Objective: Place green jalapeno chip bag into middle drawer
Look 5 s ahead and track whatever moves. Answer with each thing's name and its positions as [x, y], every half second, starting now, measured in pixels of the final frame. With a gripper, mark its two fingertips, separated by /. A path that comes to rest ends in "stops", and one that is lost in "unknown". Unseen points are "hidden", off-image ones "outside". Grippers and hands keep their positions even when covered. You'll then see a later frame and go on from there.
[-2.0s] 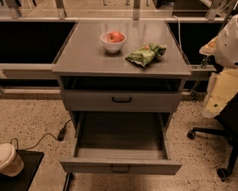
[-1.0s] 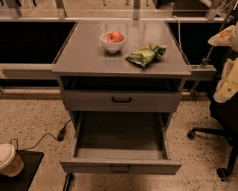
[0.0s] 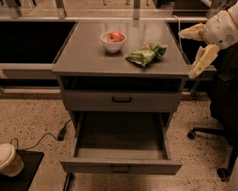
robot gripper: [179, 34]/[191, 76] [180, 33]/[191, 75] [176, 37]/[181, 74] [171, 40]/[172, 73] [168, 39]/[168, 71] [161, 36]/[161, 69] [157, 34]/[154, 66] [157, 35]/[153, 67] [157, 35]/[151, 66] [156, 36]/[148, 66] [153, 38]/[146, 66]

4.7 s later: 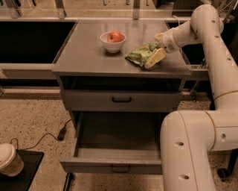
green jalapeno chip bag: [145, 54] [145, 53] [144, 51] [143, 50] [149, 52] [159, 56] [163, 55] [165, 54] [173, 53] [181, 53] [181, 62]
robot gripper: [155, 37]/[146, 67] [153, 39]/[146, 65] [149, 43]/[147, 60] [149, 45]/[147, 57] [156, 47]/[155, 58] [166, 49]/[165, 61] [172, 46]/[171, 60] [174, 43]/[174, 58] [184, 41]/[183, 58] [192, 40]/[191, 58] [192, 49]/[190, 67]

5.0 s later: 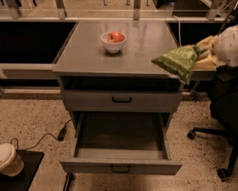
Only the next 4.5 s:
green jalapeno chip bag: [181, 62] [180, 92] [176, 105] [166, 115] [145, 134] [144, 135] [141, 136] [138, 138] [138, 139] [137, 140]
robot gripper: [192, 49]/[190, 67] [190, 81]/[188, 95] [186, 95]/[185, 108] [175, 105]/[174, 118] [152, 126]/[152, 137] [151, 127]/[151, 137] [148, 130]/[147, 138] [145, 132]/[144, 140] [144, 134]/[143, 141] [143, 135]/[142, 142]

